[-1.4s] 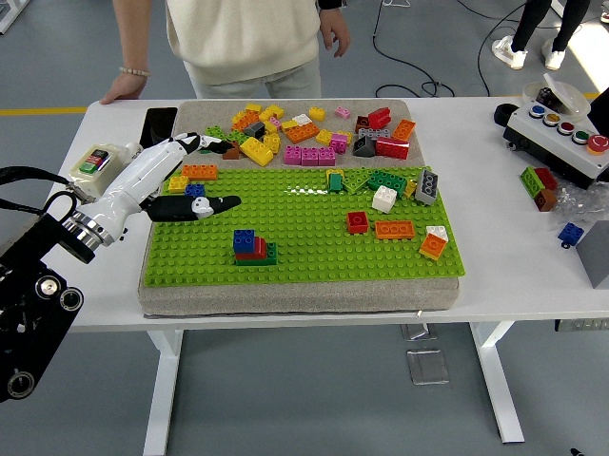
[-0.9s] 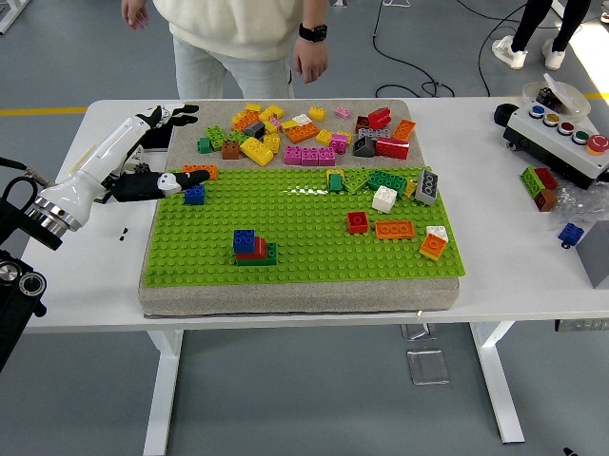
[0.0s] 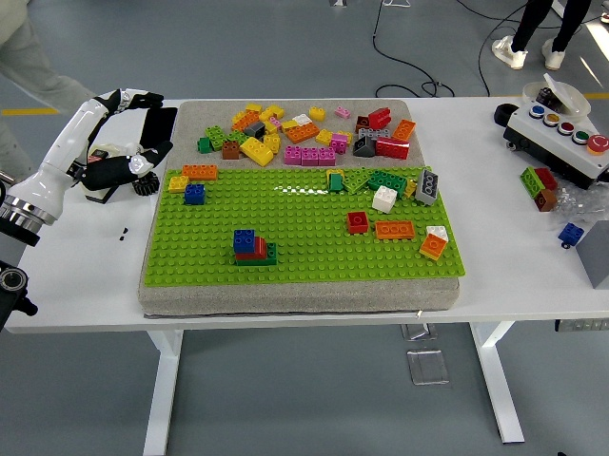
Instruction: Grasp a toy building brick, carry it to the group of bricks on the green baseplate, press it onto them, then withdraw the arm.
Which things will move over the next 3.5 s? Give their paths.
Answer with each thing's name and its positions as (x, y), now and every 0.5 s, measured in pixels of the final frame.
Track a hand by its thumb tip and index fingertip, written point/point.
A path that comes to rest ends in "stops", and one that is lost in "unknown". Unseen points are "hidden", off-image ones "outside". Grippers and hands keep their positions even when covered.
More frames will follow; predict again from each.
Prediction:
left white and black robot hand: (172, 144)/(163, 97) (167, 140)/(132, 102) (186, 161)/(173, 91) (179, 162)/(160, 85) (147, 123)/(132, 72) (129, 103)/(128, 72) (127, 105)/(127, 75) (122, 103)/(122, 71)

